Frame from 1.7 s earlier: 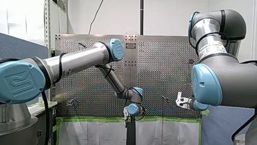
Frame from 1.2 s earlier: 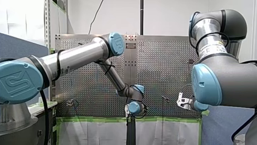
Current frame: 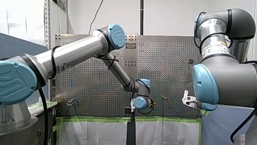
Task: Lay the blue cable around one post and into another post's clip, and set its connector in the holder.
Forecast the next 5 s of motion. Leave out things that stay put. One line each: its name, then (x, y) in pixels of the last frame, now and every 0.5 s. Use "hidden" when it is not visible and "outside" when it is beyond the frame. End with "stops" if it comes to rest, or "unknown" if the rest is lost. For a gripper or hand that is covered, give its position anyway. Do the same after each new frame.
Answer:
robot's right gripper: (191, 103) (192, 101) (193, 100) (195, 100) (197, 100) stops

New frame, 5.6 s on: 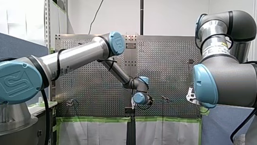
robot's left gripper: (151, 101) (153, 104) (155, 105) (156, 101) (157, 102) (157, 102) (157, 102) (155, 95) (151, 86) (146, 82) (142, 77)
robot's right gripper: (197, 99) (195, 99) (194, 99) (194, 99) (193, 99) (193, 99) (193, 99) stops

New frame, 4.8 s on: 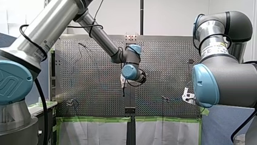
blue cable: (120, 91) (120, 91) (120, 91) (120, 91) (120, 91) (121, 91) (121, 91) (121, 91) (122, 88) (123, 86) (123, 84)
robot's left gripper: (144, 79) (139, 75) (134, 70) (127, 63) (122, 69) (115, 77) (114, 74) (113, 76) stops
robot's right gripper: (191, 99) (191, 99) (191, 99) (190, 99) (190, 99) (189, 99) (189, 99) (190, 93) (187, 82) (185, 69) (185, 67)

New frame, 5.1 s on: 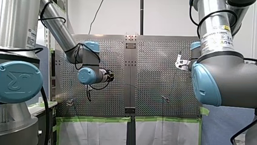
blue cable: (123, 84) (124, 82) (124, 79) (124, 79) stops
robot's left gripper: (112, 76) (112, 76) (112, 76) (111, 76) (111, 77) (109, 78) (108, 78) stops
robot's right gripper: (185, 66) (184, 62) (186, 56) (190, 58) (195, 60) (195, 60) (196, 60) (195, 61) (194, 62) (192, 62) (191, 61)

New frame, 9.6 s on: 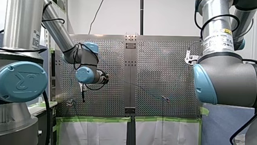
robot's left gripper: (107, 79) (107, 79) (107, 79) (107, 79) (108, 77) (110, 73) stops

